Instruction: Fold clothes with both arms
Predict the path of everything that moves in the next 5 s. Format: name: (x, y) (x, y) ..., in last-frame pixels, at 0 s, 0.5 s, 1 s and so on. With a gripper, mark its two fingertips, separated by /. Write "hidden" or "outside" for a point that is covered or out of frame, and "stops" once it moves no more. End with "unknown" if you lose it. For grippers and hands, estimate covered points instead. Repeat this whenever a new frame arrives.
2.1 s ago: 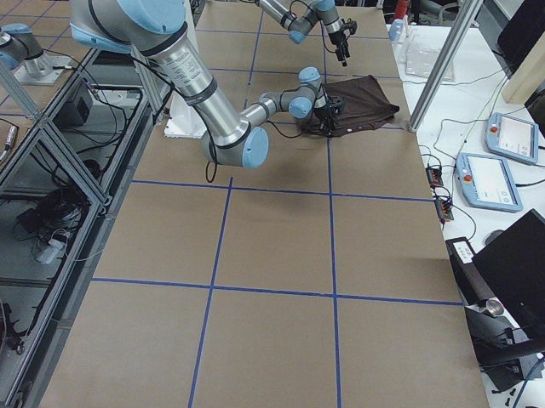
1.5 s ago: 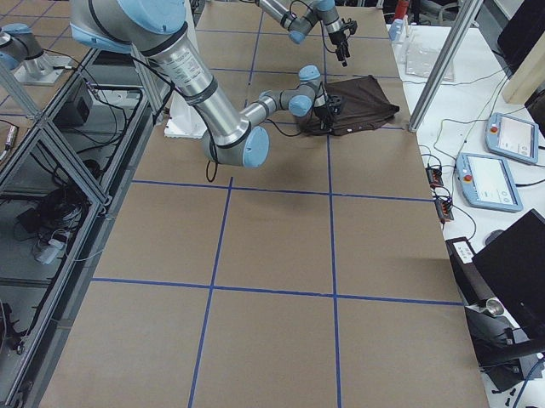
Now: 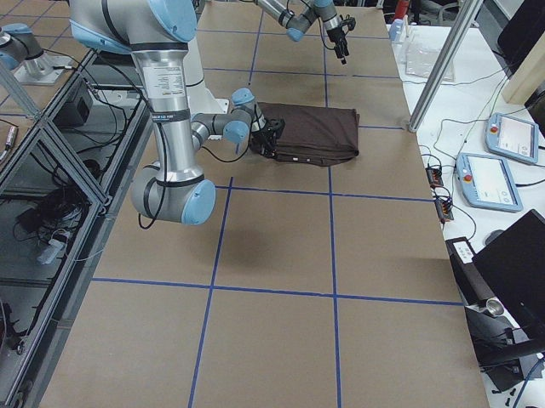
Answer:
robot's left gripper: (347, 56)/(344, 64) (346, 57)/(343, 64) (345, 57)/(342, 65) (344, 58)/(341, 65) (343, 57)/(341, 65) (343, 58)/(340, 65) (343, 58)/(340, 65) (343, 58)/(340, 65) (338, 61)/(334, 67) (299, 76)/(298, 77) (271, 92)/(273, 93)
robot's right gripper: (275, 157)/(275, 158) (274, 145)/(272, 153) (260, 133)/(259, 146) (256, 133)/(257, 142) (257, 137)/(257, 138) (259, 136)/(259, 136) (251, 144)/(251, 144) (247, 141)/(246, 146) (255, 124)/(252, 141) (262, 131)/(259, 150) (266, 131)/(262, 150)

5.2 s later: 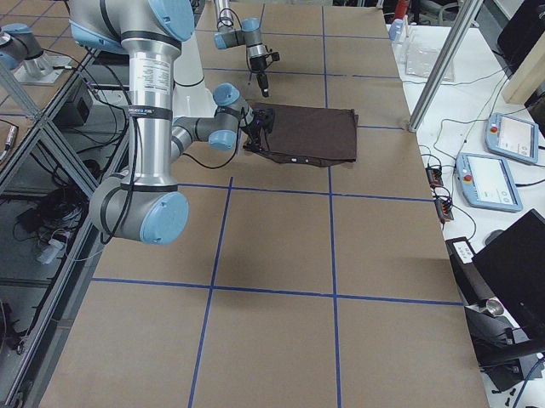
robot's left gripper: (264, 96)/(266, 97) (257, 102)/(259, 103) stops
robot's right gripper: (267, 131)/(263, 150) (267, 131)/(263, 151) (267, 132)/(263, 151) (268, 132)/(264, 151) (268, 132)/(264, 151) (270, 133)/(264, 151) (276, 126)/(267, 139) (273, 133)/(264, 145) (269, 139)/(261, 150) (264, 142)/(256, 153) (262, 143)/(254, 154)

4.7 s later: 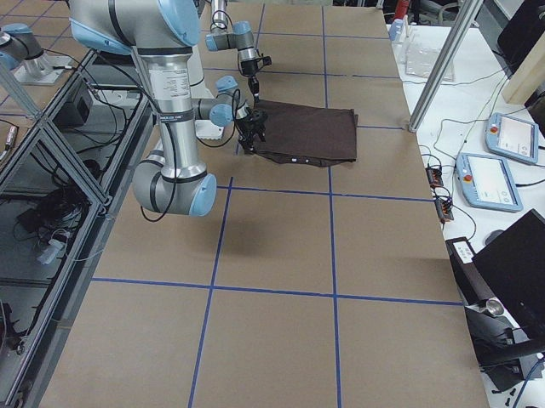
dark brown shirt: (302, 133) (302, 133) (302, 133) (302, 133) (302, 133) (301, 133) (290, 127) (278, 122) (272, 119) (278, 122) (284, 124)
robot's left gripper: (257, 102)/(257, 102) (257, 102)/(257, 102) (257, 102)/(257, 102) (257, 101)/(257, 101) (257, 101)/(257, 102) (257, 101)/(257, 101) (255, 93)/(255, 93) (246, 68)/(246, 68) (244, 67)/(244, 67) (263, 72)/(263, 72) (283, 77)/(283, 77)
robot's right gripper: (263, 142)/(255, 153) (261, 144)/(254, 154) (261, 145)/(253, 154) (261, 145)/(253, 154) (258, 148)/(256, 151) (258, 148)/(257, 148) (258, 136)/(257, 136) (243, 115)/(242, 115) (243, 117)/(242, 117) (261, 121)/(260, 121) (280, 127)/(280, 127)

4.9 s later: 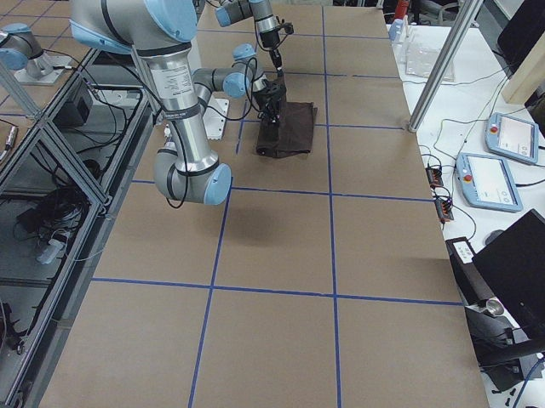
robot's left gripper: (280, 76)/(280, 76) (299, 89)/(299, 89) (308, 96)/(308, 96) (314, 102)/(314, 102) (317, 100)/(318, 102) (319, 87)/(319, 95) stops
robot's right gripper: (277, 125)/(277, 126) (291, 136)/(290, 136) (296, 142)/(295, 142) (298, 143)/(297, 144) (302, 138)/(297, 145) (301, 119)/(294, 133) (290, 121)/(285, 134) (292, 130)/(289, 141) (310, 142)/(309, 152) (330, 135)/(330, 146) (313, 120)/(311, 132)

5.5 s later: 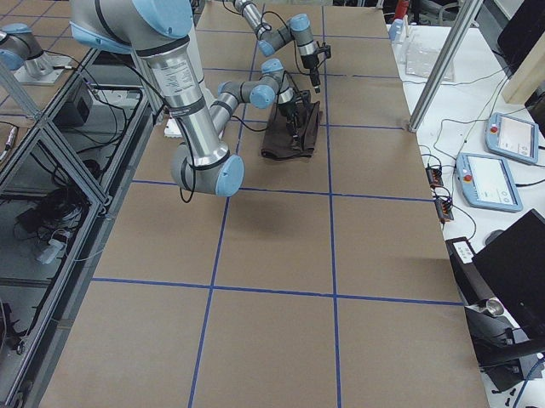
robot's left gripper: (318, 85)/(318, 93) (318, 85)/(318, 93) (318, 85)/(318, 93) (318, 85)/(318, 92) (317, 84)/(317, 91) (317, 84)/(316, 91) (317, 84)/(316, 91) (317, 84)/(316, 91) (315, 87)/(315, 94) (315, 98)/(319, 104) (317, 107)/(318, 109)
robot's right gripper: (299, 129)/(298, 141) (298, 135)/(296, 143) (296, 139)/(295, 147) (296, 142)/(295, 148) (299, 145)/(299, 145) (312, 148)/(312, 148) (320, 152)/(320, 152) (326, 149)/(325, 152) (331, 127)/(328, 140) stops

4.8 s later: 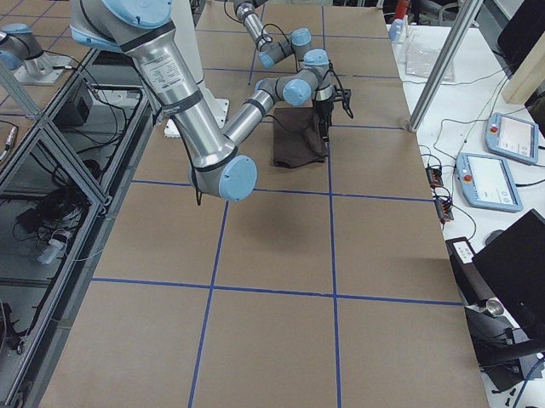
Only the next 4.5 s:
dark brown shirt: (300, 137) (300, 137) (302, 134) (305, 131) stops
robot's left gripper: (317, 105)/(319, 107) (317, 108)/(318, 108) (327, 103)/(327, 103) (332, 96)/(333, 99) (330, 68)/(328, 77) (321, 35)/(315, 44) (310, 15)/(304, 23) outside/(300, 3) outside outside
robot's right gripper: (329, 127)/(326, 141) (328, 128)/(326, 142) (328, 128)/(325, 142) (327, 127)/(325, 141) (322, 133)/(321, 148) (324, 175)/(329, 194) (303, 236)/(306, 262) (290, 253)/(291, 281) stops

